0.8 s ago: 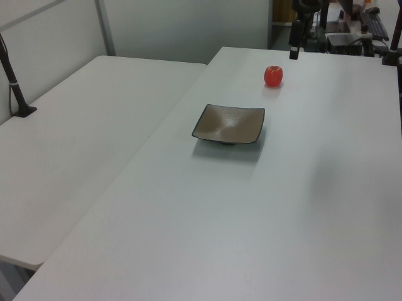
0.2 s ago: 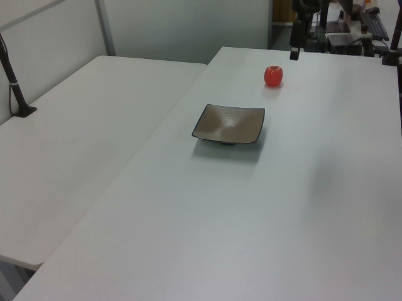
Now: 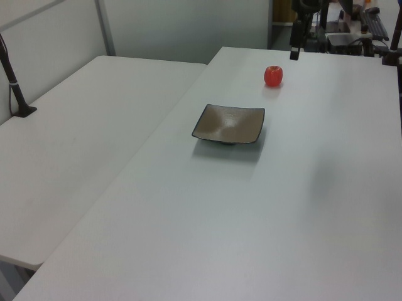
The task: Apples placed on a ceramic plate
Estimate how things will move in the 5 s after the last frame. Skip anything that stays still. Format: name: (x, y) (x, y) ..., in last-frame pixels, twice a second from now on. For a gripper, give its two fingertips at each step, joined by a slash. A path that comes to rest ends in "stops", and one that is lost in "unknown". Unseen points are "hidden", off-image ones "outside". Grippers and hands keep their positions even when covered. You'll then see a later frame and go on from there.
red apple: (273, 76) (273, 76) (273, 76) (273, 76) (273, 76) (273, 76) (273, 76) (273, 76) (273, 76) (271, 62) (268, 42)
robot gripper: (294, 59)/(296, 46) (300, 48)/(301, 37) (297, 39)/(299, 30) (286, 44)/(288, 36) (281, 60)/(283, 52) (276, 73)/(279, 65) (274, 78)/(277, 70) (272, 82)/(275, 74) (272, 83)/(274, 75) (270, 69)/(272, 62) (267, 49)/(270, 42)

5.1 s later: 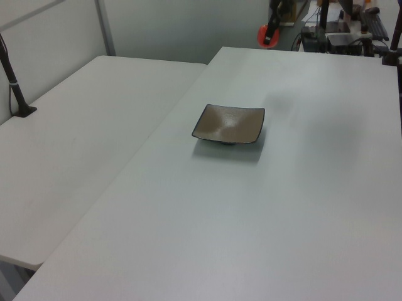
red apple: (268, 36) (268, 47) (255, 76) (236, 107) (229, 115) (225, 122) stops
robot gripper: (266, 43)/(269, 36) (267, 54)/(270, 46) (255, 84)/(258, 74) (235, 115)/(239, 104) (229, 124)/(233, 112) (225, 131)/(229, 119) (225, 134)/(230, 120) (230, 117)/(235, 103) (267, 66)/(270, 54) (306, 38)/(307, 27) (307, 56)/(308, 42)

